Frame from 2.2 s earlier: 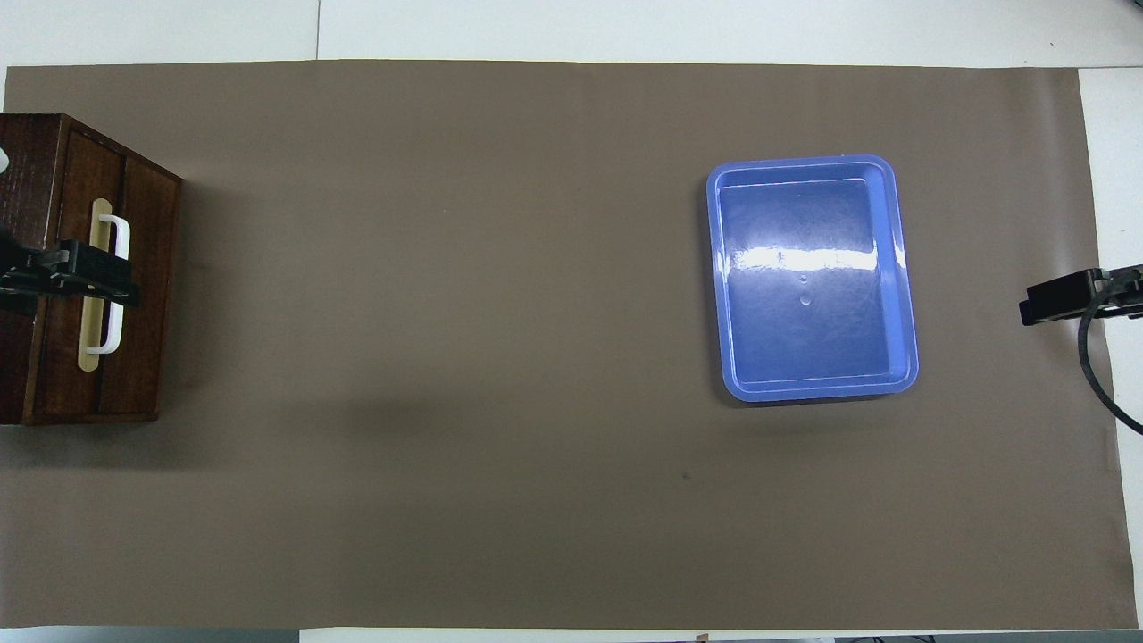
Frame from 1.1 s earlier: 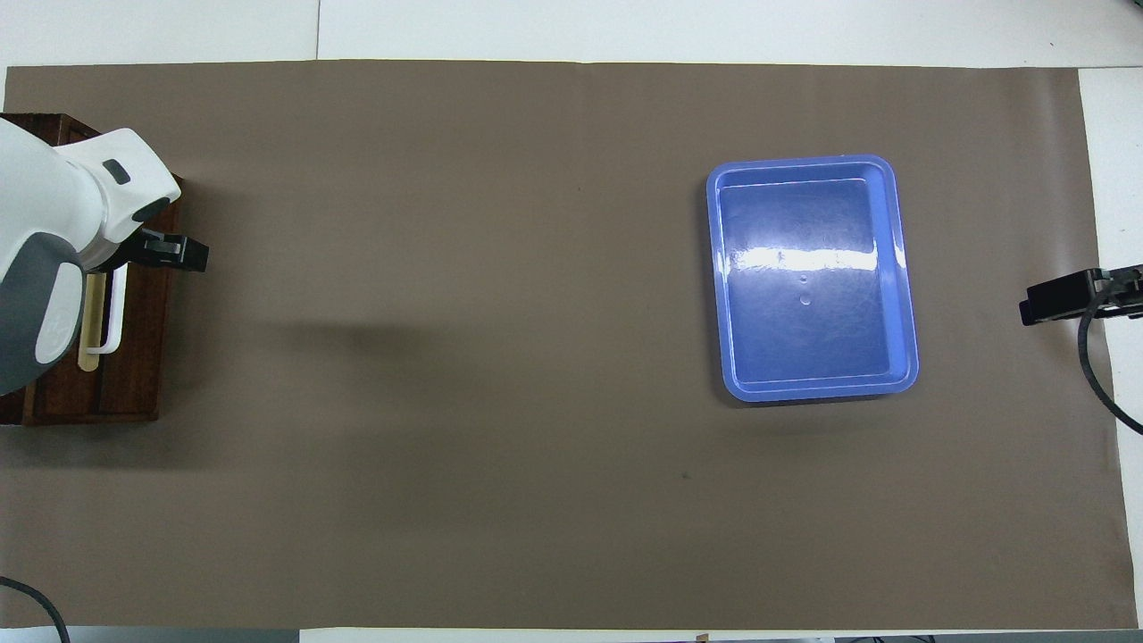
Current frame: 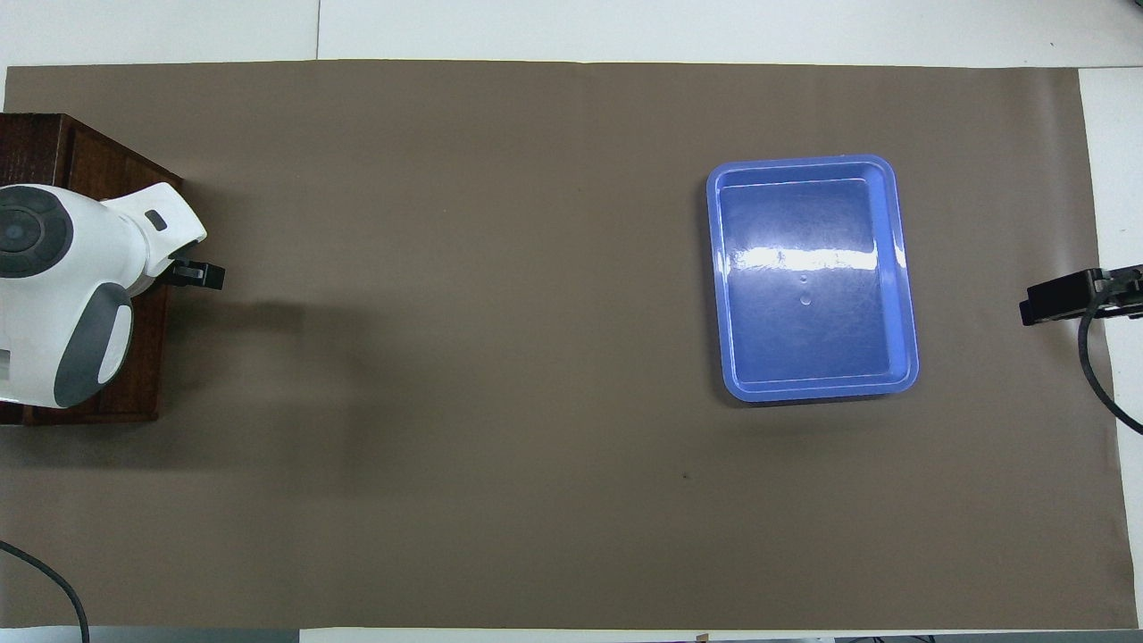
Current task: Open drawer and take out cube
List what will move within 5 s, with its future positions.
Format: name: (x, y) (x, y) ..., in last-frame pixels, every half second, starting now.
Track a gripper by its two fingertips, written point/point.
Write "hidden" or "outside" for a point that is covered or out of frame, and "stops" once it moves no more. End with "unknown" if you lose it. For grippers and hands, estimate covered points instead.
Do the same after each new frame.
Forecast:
wooden drawer with white handle: (88, 273) (145, 273) stops
yellow cube: hidden hidden hidden hidden hidden (157, 296) (157, 296) (157, 296) (143, 292) (149, 270) (260, 260)
robot's left gripper: (205, 276)/(128, 263) (333, 257)/(260, 258) (345, 258)/(273, 259) (326, 257)/(252, 260) (333, 256)/(256, 260) (159, 191)/(77, 235) (157, 230)/(85, 269) (181, 264)/(108, 295) (177, 278)/(136, 296) (130, 238)/(85, 264) (279, 221)/(255, 265)
robot's right gripper: (1132, 305)/(1032, 312) (1100, 304)/(1007, 315) (999, 282)/(941, 337) (815, 291)/(798, 370) (705, 284)/(710, 363) (601, 285)/(603, 367) (527, 297)/(526, 376) (484, 281)/(482, 359) (471, 283)/(469, 361) (469, 280)/(467, 358) (462, 277)/(461, 357)

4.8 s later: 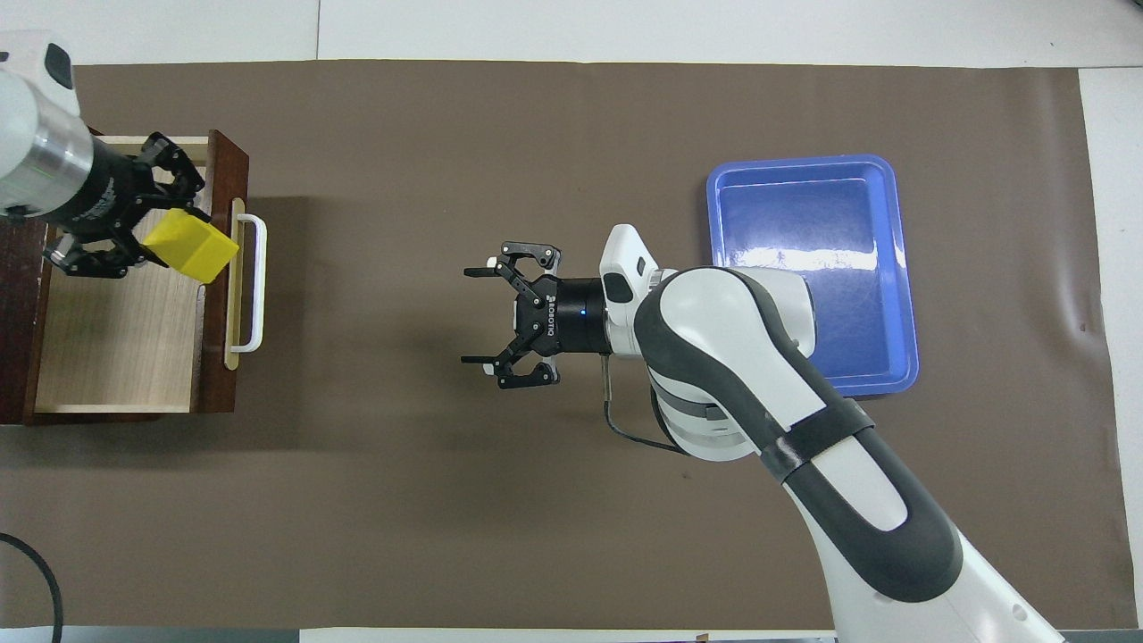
yellow cube: (191, 245) (351, 280) (389, 312) (415, 323) (413, 327) (411, 327) (412, 328) (412, 329) (411, 332) (410, 330) (403, 326)
robot's left gripper: (191, 219)/(155, 256) (350, 254)/(335, 298) (377, 285)/(371, 330) (403, 298)/(397, 343) (400, 301)/(395, 346) (396, 301)/(391, 346) (399, 303)/(393, 348) (399, 303)/(393, 349) (396, 308)/(391, 353) (397, 305)/(391, 352) (362, 272)/(355, 351)
robot's right gripper: (466, 276)/(465, 356) (452, 289)/(458, 370) (453, 319)/(465, 394) (451, 321)/(457, 397) (437, 320)/(441, 398) (430, 312)/(429, 391) (424, 300)/(420, 380) (418, 306)/(414, 382) (412, 310)/(408, 357) stops

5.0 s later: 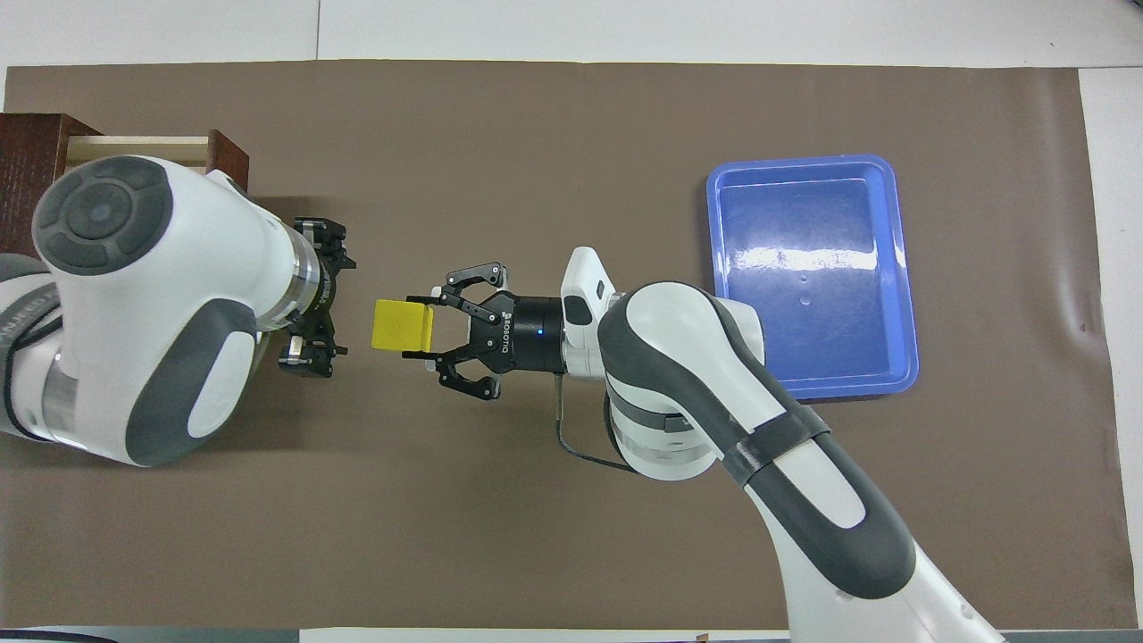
wooden drawer with white handle: (143, 273) (141, 273) (112, 273) (88, 273) stops
yellow cube: (402, 325) (462, 283) (604, 248) (711, 262) (761, 301) (763, 321) stops
robot's left gripper: (349, 268)/(343, 346) (267, 255)/(269, 328) (170, 250)/(171, 323) (77, 242)/(76, 317) (82, 233)/(28, 307) (100, 276)/(12, 315) (131, 298)/(39, 320) (132, 307)/(37, 326) stops
robot's right gripper: (409, 303)/(406, 351) (470, 260)/(467, 307) (610, 227)/(607, 270) (720, 238)/(717, 279) (765, 285)/(765, 324) (765, 302)/(764, 339) (766, 302)/(766, 350) (774, 286)/(773, 350) (759, 236)/(757, 306) (775, 190)/(765, 269) (872, 166)/(831, 243)

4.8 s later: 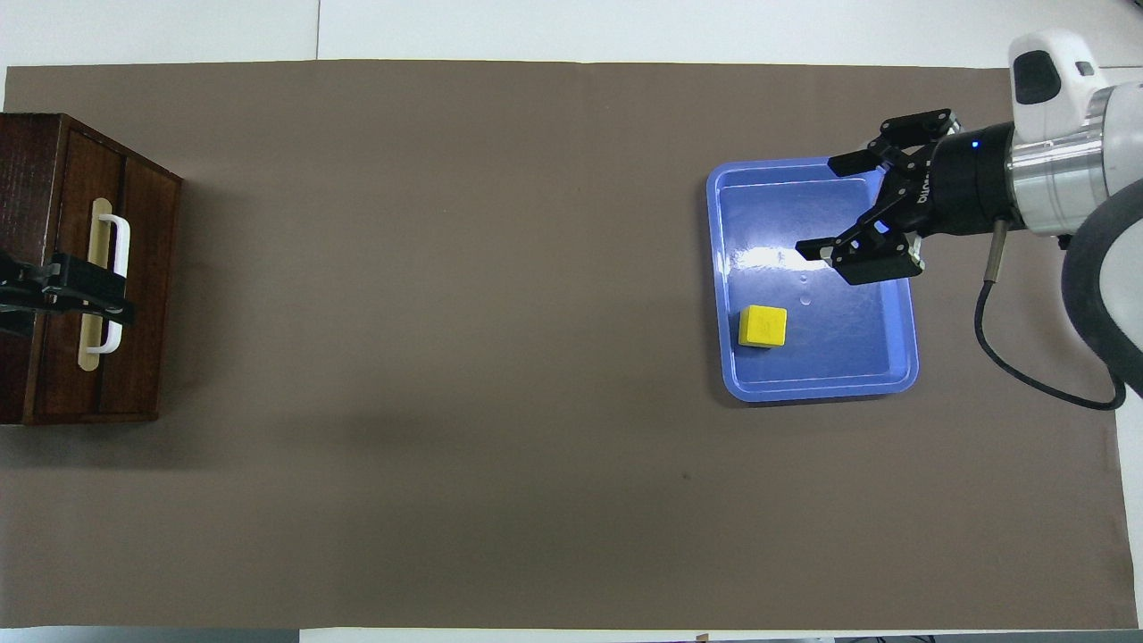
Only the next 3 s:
robot's right gripper: (831, 169)/(801, 246) (987, 167)/(926, 234) (1097, 276)/(1007, 302) outside/(1081, 339) outside/(1055, 321) outside/(1051, 319) (1141, 303)/(1039, 316)

